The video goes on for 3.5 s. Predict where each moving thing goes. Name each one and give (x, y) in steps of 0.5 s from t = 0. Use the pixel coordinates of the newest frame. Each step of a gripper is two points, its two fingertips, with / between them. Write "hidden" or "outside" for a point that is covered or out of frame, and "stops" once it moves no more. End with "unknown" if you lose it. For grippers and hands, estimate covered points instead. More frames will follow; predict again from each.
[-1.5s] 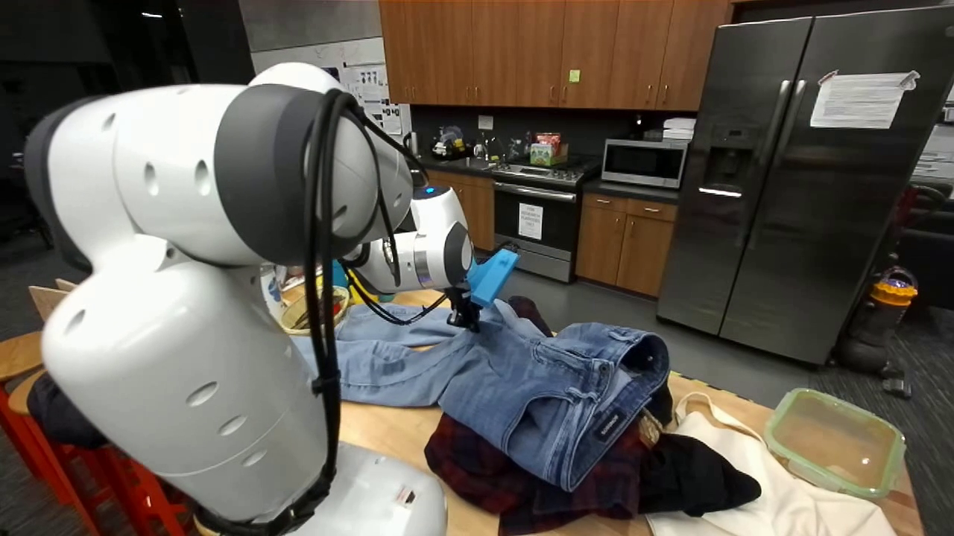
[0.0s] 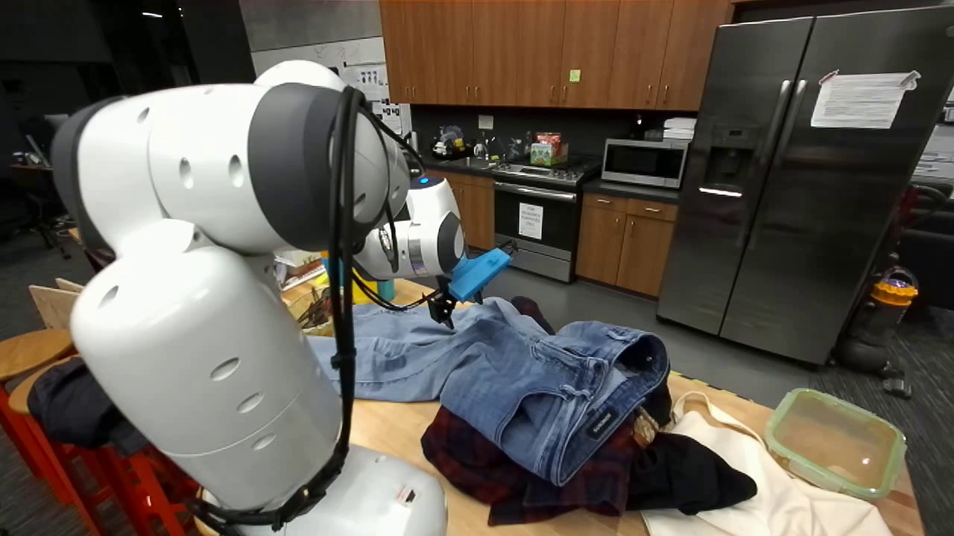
gripper: (478, 304)/(451, 326) (495, 298)/(462, 316) (525, 303)/(485, 313) (526, 303)/(485, 306) (519, 292)/(476, 296) (518, 274)/(474, 279) (507, 266)/(462, 273) (507, 267)/(462, 275)

